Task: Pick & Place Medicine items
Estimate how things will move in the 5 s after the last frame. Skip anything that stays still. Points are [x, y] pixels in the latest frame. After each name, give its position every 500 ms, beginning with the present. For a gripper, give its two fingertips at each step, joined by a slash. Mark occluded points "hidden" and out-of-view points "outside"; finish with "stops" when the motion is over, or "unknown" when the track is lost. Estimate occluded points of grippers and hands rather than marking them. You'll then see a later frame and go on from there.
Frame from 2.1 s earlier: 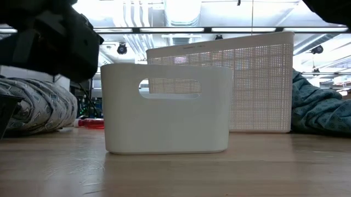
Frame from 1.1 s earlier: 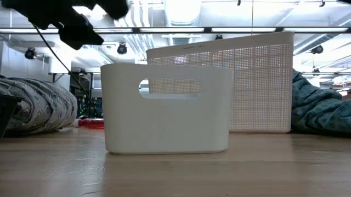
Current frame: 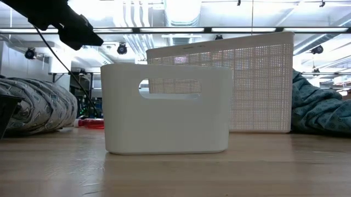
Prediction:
white plastic bin with handle slots: [166, 108] [166, 108] [166, 108] [166, 108] [166, 108] [166, 108] [166, 108] [166, 108] [165, 108] [158, 109] [152, 109]
robot's right gripper: outside outside/[312, 4] [293, 3]/[286, 21] outside/[281, 13] [285, 18]/[298, 35] [314, 44]/[316, 41] outside/[350, 54] outside outside outside outside

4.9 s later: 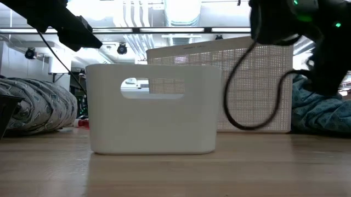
white plastic bin with handle slots: [153, 109] [149, 109] [140, 109] [110, 109] stops
robot's left gripper: [100, 44]/[81, 28] [100, 44]/[81, 28] [100, 44]/[81, 28] [97, 45]/[74, 27] [95, 46]/[71, 28] stops

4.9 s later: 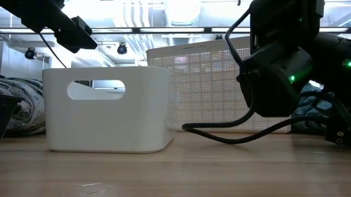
orange medicine bottle with white cap: hidden hidden [320, 62] [278, 60] [226, 58] [174, 55] [159, 68] [154, 82] hidden hidden hidden
robot's right gripper: outside outside [314, 39]/[319, 46] [245, 13]/[250, 24] [197, 1]/[203, 12] [170, 28]/[177, 37] [149, 43]/[159, 47] [143, 61]/[154, 63] [143, 77]/[153, 79] [143, 79]/[153, 80] [141, 80]/[157, 81]

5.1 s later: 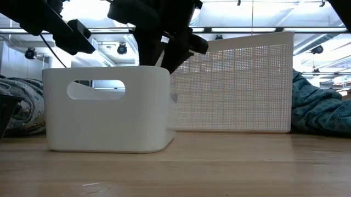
robot's left gripper: [93, 50]/[69, 34] [93, 50]/[69, 34] [93, 50]/[69, 34] [93, 51]/[69, 35] [92, 53]/[68, 38] [90, 57]/[65, 44] [89, 59]/[64, 46] stops
robot's right gripper: [141, 80]/[157, 81] [147, 79]/[162, 80] [148, 53]/[163, 56] outside/[142, 7] outside outside outside outside outside outside outside

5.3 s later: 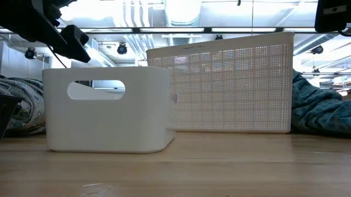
robot's left gripper: [89, 59]/[64, 47] [101, 57]/[89, 50] [117, 45]/[118, 37] [115, 59]/[120, 55] [118, 82]/[120, 84] [122, 100]/[121, 104] [122, 109]/[120, 114] [121, 111]/[119, 115] [120, 119]/[117, 123] [117, 123]/[115, 127] [117, 123]/[116, 125]

